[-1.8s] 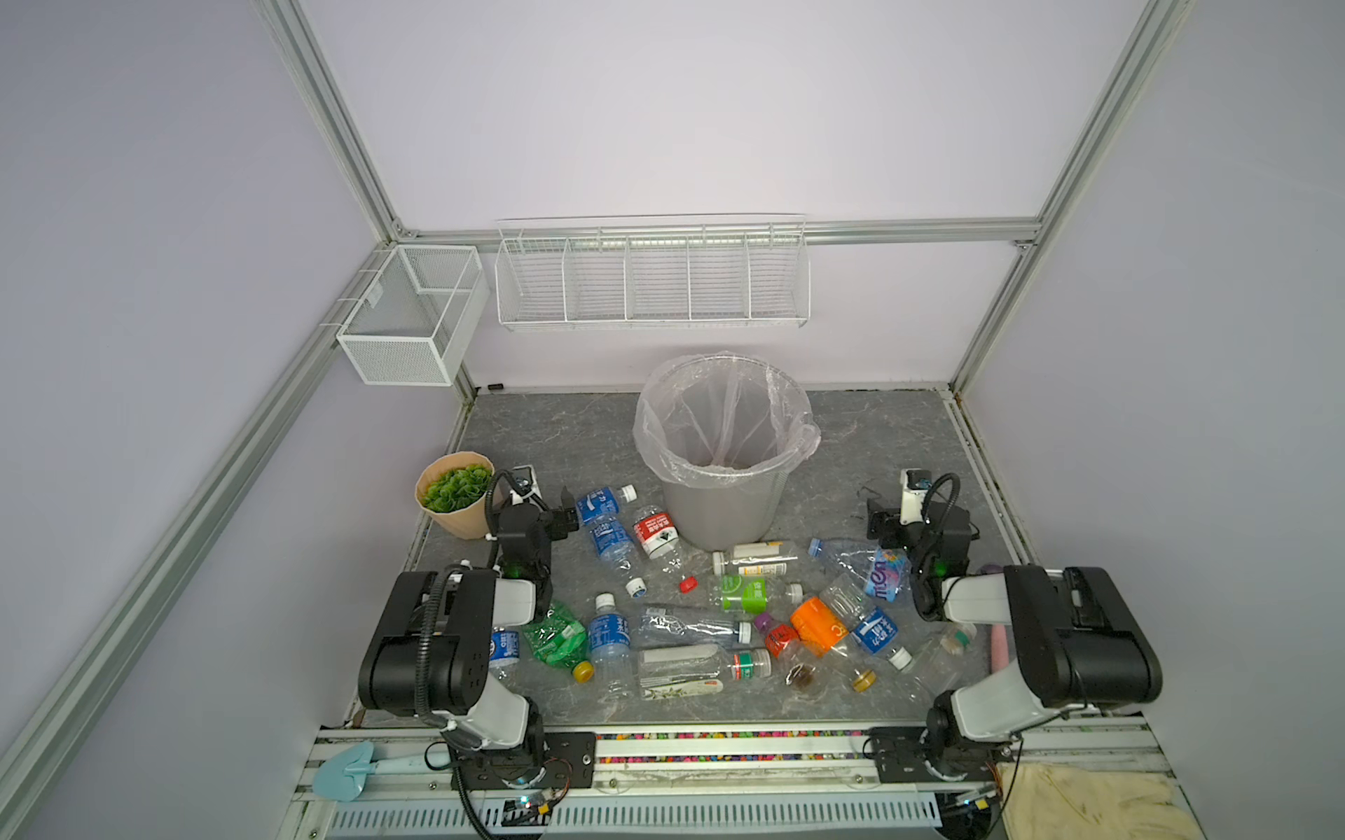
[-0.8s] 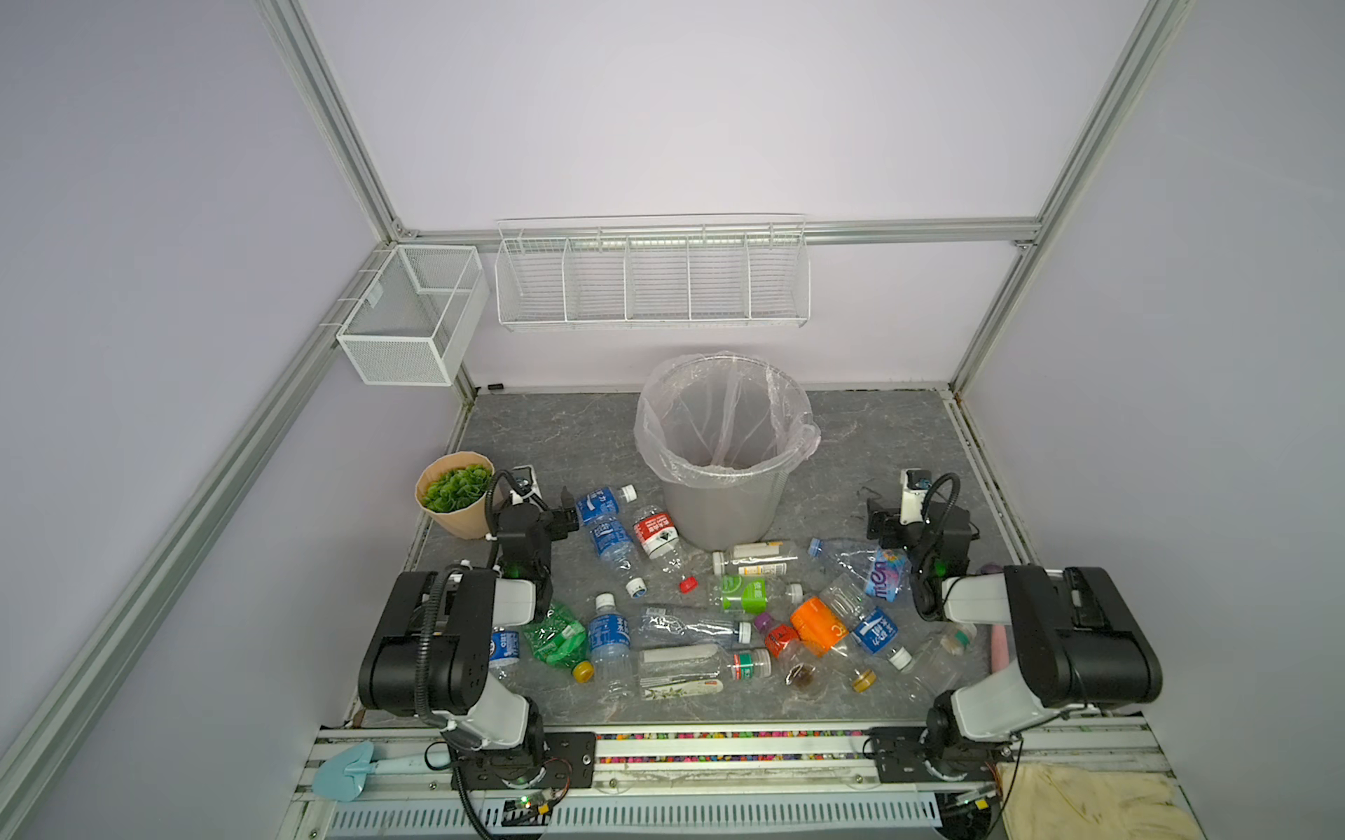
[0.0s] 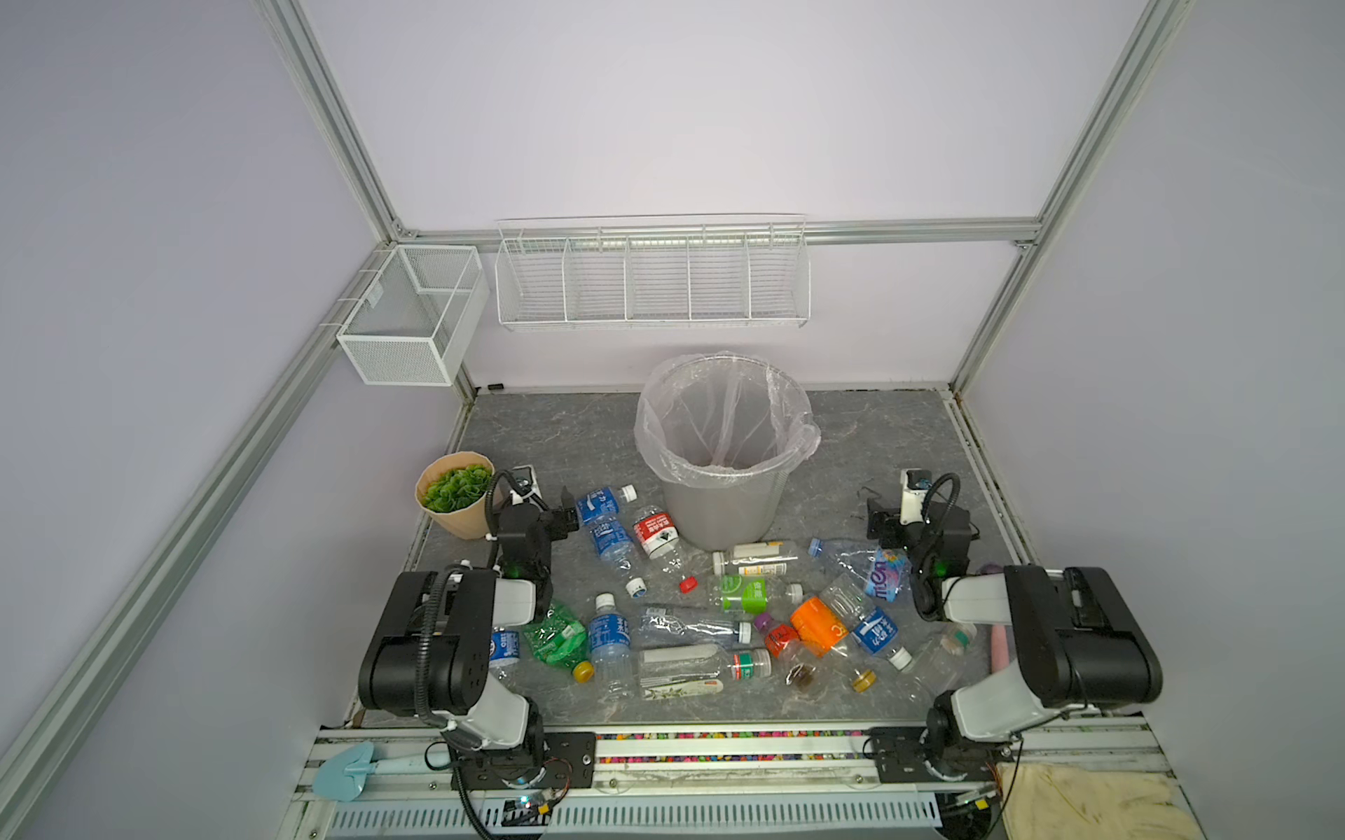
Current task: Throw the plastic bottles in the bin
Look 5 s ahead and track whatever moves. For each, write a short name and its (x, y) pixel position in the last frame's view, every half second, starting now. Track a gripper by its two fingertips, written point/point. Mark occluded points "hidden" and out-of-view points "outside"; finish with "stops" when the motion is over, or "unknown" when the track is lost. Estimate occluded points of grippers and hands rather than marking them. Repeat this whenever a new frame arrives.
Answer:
left gripper: (538, 489)/(567, 489) (538, 489)/(567, 489) (538, 489)/(567, 489) (538, 489)/(567, 489) (538, 489)/(567, 489) (538, 489)/(567, 489) (527, 478)/(559, 478) (507, 464)/(549, 461) (509, 487)/(558, 483) (522, 530)/(571, 525) (525, 532)/(576, 528)
right gripper: (870, 500)/(899, 500) (870, 500)/(899, 500) (870, 500)/(899, 500) (870, 500)/(899, 500) (870, 500)/(899, 500) (870, 500)/(899, 500) (874, 486)/(906, 486) (885, 489)/(922, 486) (878, 545)/(918, 534) (850, 589)/(888, 575) (836, 595)/(874, 580)

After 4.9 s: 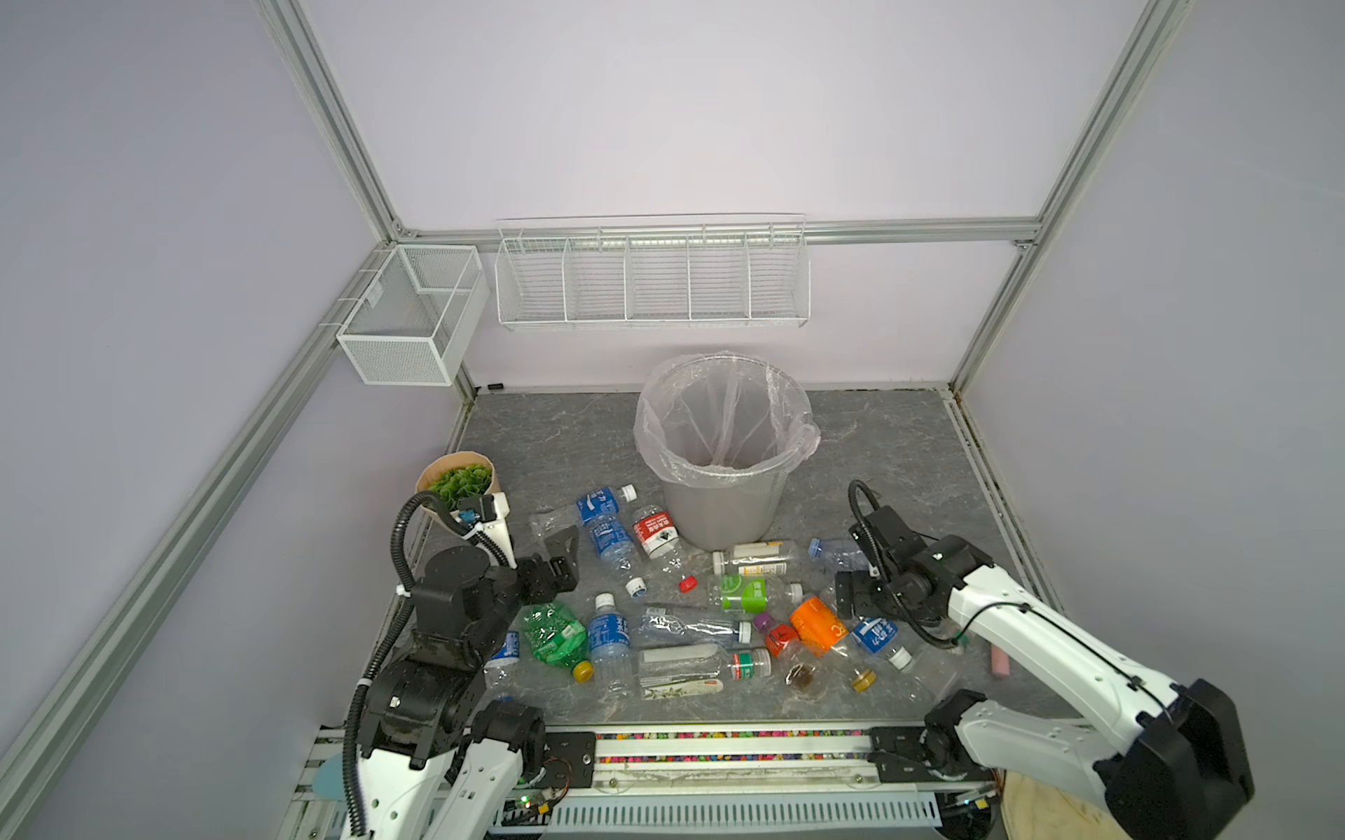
blue-label bottle with white cap: (864, 619) (864, 621) (866, 626) (870, 606) (888, 565) (912, 512) (860, 448) (733, 422) hidden hidden hidden
left gripper: (525, 531)/(576, 527) (525, 533)/(576, 529) (525, 533)/(576, 529) (525, 533)/(576, 529) (525, 533)/(576, 529) (525, 533)/(576, 529) (525, 533)/(576, 529) (525, 533)/(576, 529) (538, 539)/(586, 538) (639, 573)/(676, 597) (711, 625)/(728, 665)
right gripper: (836, 594)/(874, 580) (835, 599)/(872, 585) (836, 607)/(872, 594) (850, 586)/(882, 578) (871, 541)/(907, 537) (897, 491)/(937, 491) (846, 422)/(887, 419) (733, 349)/(769, 338) (830, 422)/(878, 410) (857, 484)/(908, 471) (861, 514)/(912, 496)

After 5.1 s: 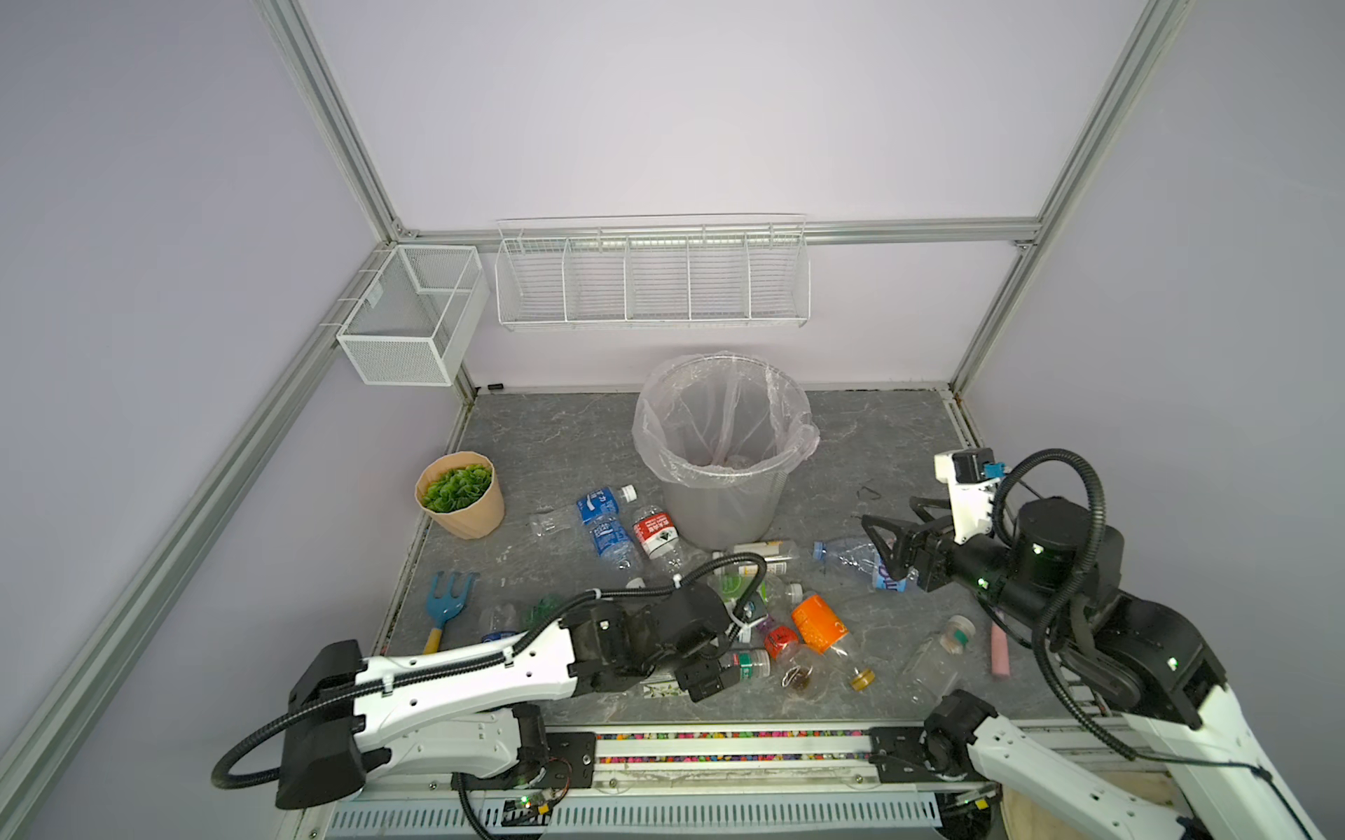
square tea bottle with green and white label: (700, 670) (700, 670) (700, 670) (700, 670) (698, 660) (695, 622) (691, 577) (599, 508) (631, 412) (710, 395) (729, 456)
left gripper: (723, 636)/(736, 678) (729, 653)/(742, 699) (717, 655)/(725, 708) (713, 657)/(720, 698) (709, 649)/(717, 687) (698, 604)/(719, 638) (685, 550)/(723, 580) (557, 500)/(622, 514) (599, 406)/(655, 408) (670, 350)/(721, 350) (577, 383)/(648, 385)
right gripper: (862, 519)/(912, 500) (864, 527)/(912, 506) (864, 531)/(910, 510) (867, 530)/(915, 512) (878, 529)/(930, 514) (882, 531)/(934, 515) (885, 533)/(935, 517) (883, 535)/(933, 523) (881, 535)/(930, 524) (889, 537)/(938, 525) (893, 541)/(943, 529)

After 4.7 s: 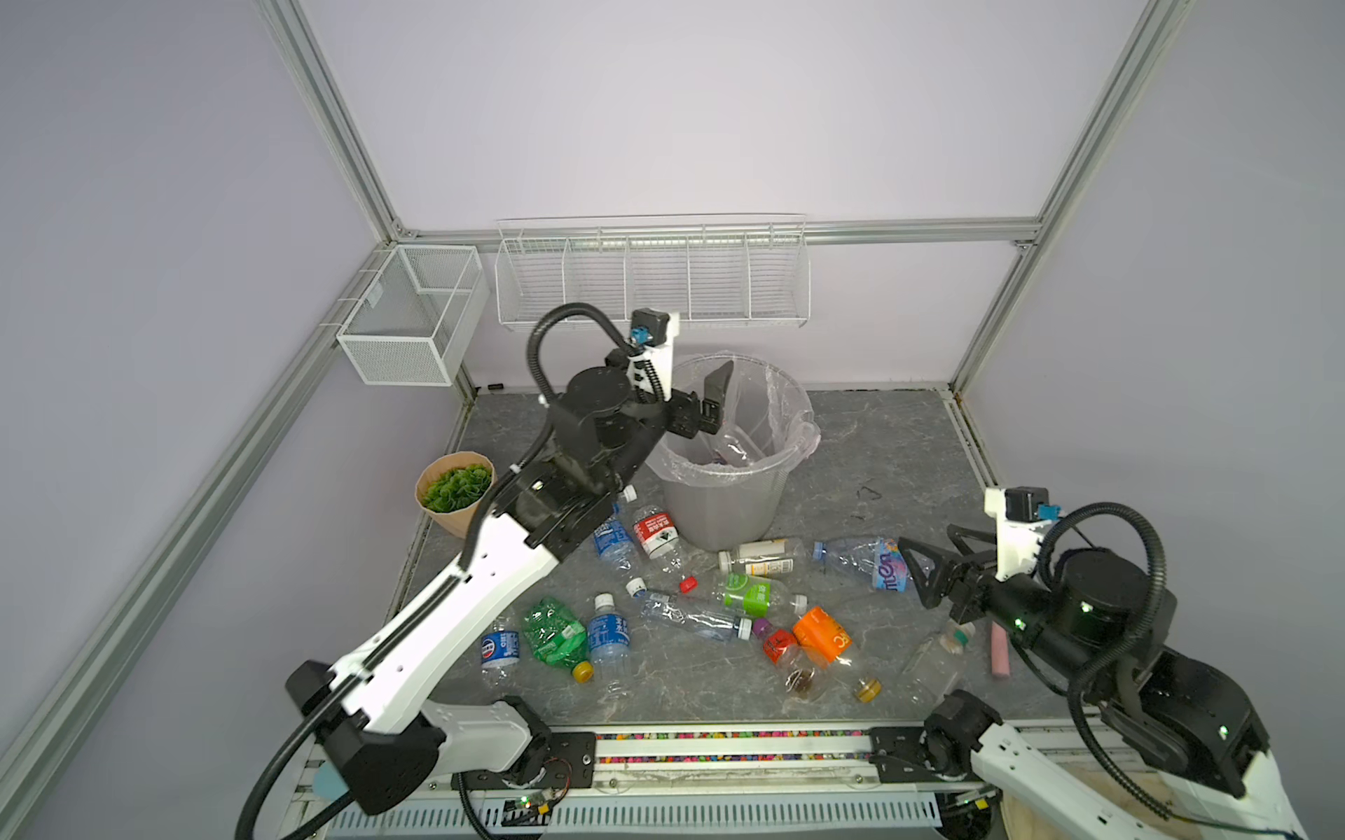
blue-label bottle with blue cap: (500, 651) (500, 651) (500, 651) hidden hidden hidden hidden (505, 624) (498, 592) (485, 538) (471, 454)
green bottle with yellow cap: (557, 638) (557, 638) (557, 638) (557, 638) (557, 638) (557, 638) (564, 632) (576, 623) stops
left gripper: (677, 361)/(731, 363) (539, 411)/(611, 412) (518, 502)/(573, 499) (522, 553)/(568, 557) (505, 588)/(554, 593) (482, 619)/(532, 620) (479, 627)/(523, 625) (484, 621)/(516, 615) (480, 587)/(511, 582) (469, 535)/(500, 531) (454, 456)/(483, 447)
right gripper: (897, 540)/(948, 527) (890, 542)/(941, 530) (885, 545)/(936, 534) (876, 549)/(928, 539) (871, 554)/(922, 543) stops

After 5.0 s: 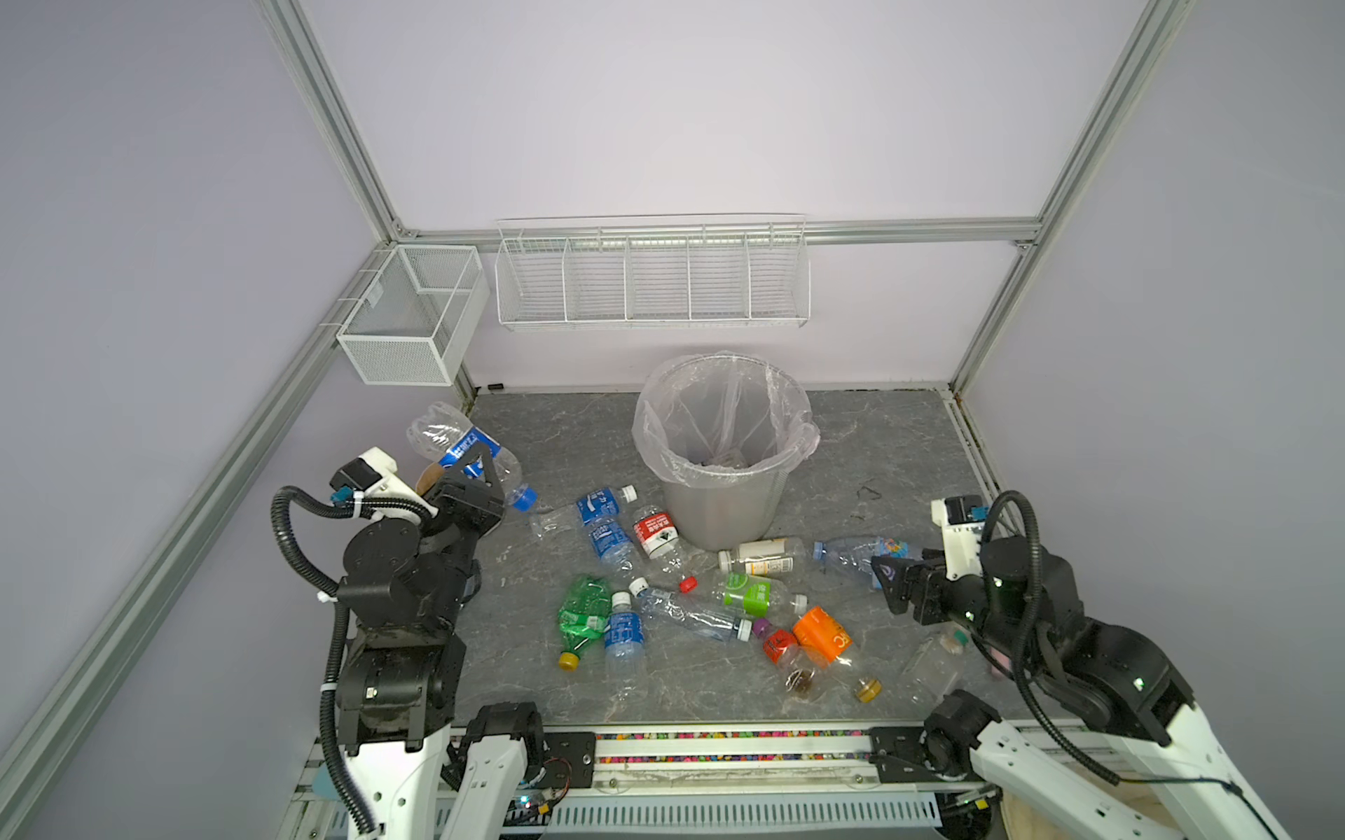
blue-label bottle with blue cap: (471, 454) (447, 394) (563, 354) (676, 353) (731, 454) stops
left gripper: (454, 456)/(483, 447) (432, 406)/(464, 390) (550, 357)/(580, 349) (645, 331)/(683, 329) (630, 351)/(686, 348) (597, 418)/(658, 416) (574, 472)/(633, 468) (561, 510)/(616, 506) (554, 533)/(608, 528) (548, 547)/(602, 542) (545, 550)/(598, 545)
right gripper: (870, 559)/(921, 550) (866, 557)/(917, 550) (867, 559)/(918, 553) (871, 562)/(922, 555) (873, 567)/(923, 560) (853, 575)/(902, 565) (828, 590)/(872, 575) (809, 615)/(847, 594) (791, 637)/(826, 614) (774, 658)/(808, 637) (765, 670)/(800, 652)

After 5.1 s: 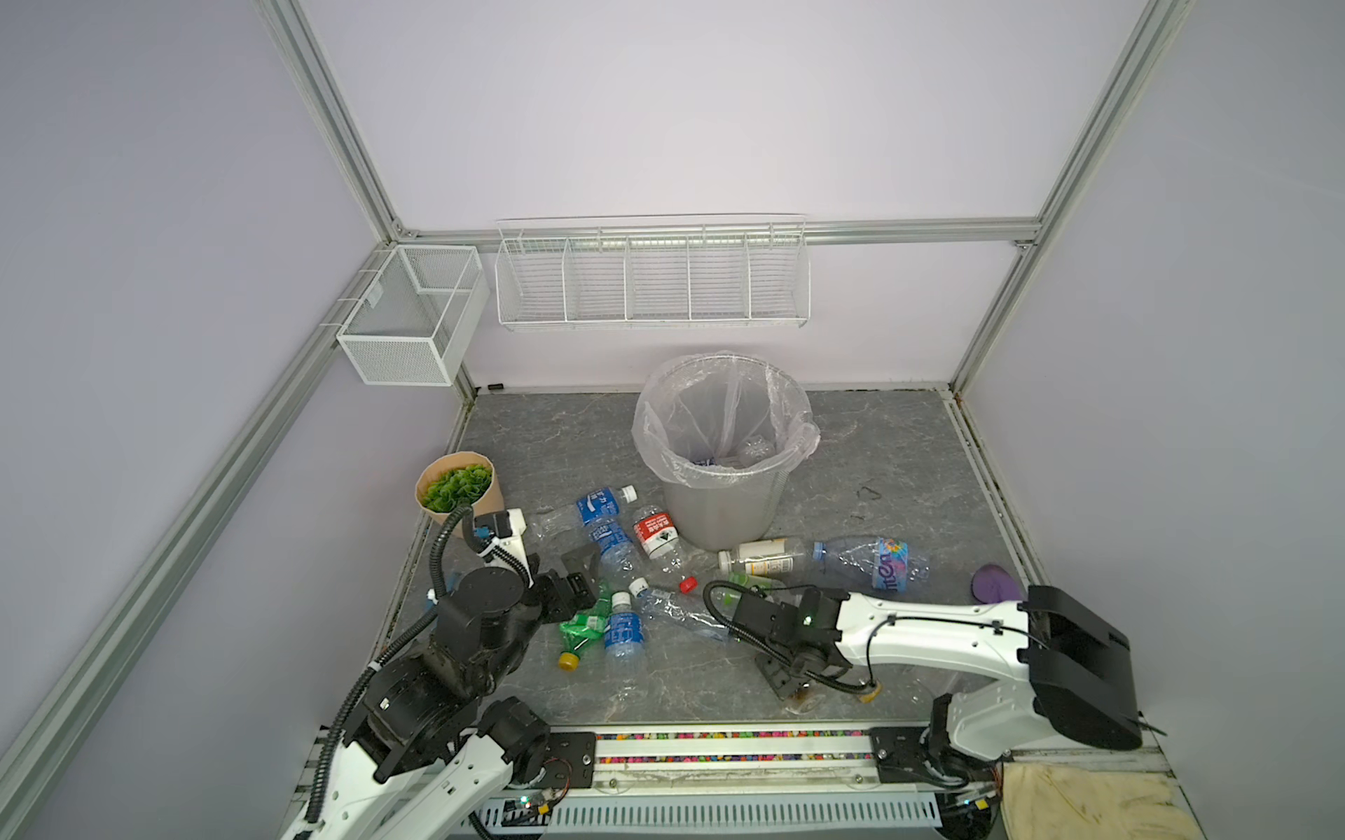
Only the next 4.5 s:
red-label bottle with purple cap: (784, 666) (782, 670) (773, 615) (830, 512) (820, 435) (776, 408) (749, 441) stops
left gripper: (544, 550)/(597, 546) (542, 552)/(595, 548) (542, 552)/(595, 548) (543, 549)/(595, 545) (544, 543)/(597, 539) (543, 542)/(595, 538) (533, 545)/(588, 541) (532, 546)/(586, 542) (567, 548)/(616, 559) (588, 580)/(628, 594)
right gripper: (763, 672)/(799, 655) (765, 676)/(797, 661) (759, 624)/(792, 611) (809, 526)/(852, 519) (799, 447)/(844, 443) (755, 414)/(799, 408) (728, 414)/(767, 401) (752, 445)/(792, 428) (786, 479)/(826, 464) (790, 504)/(830, 489)

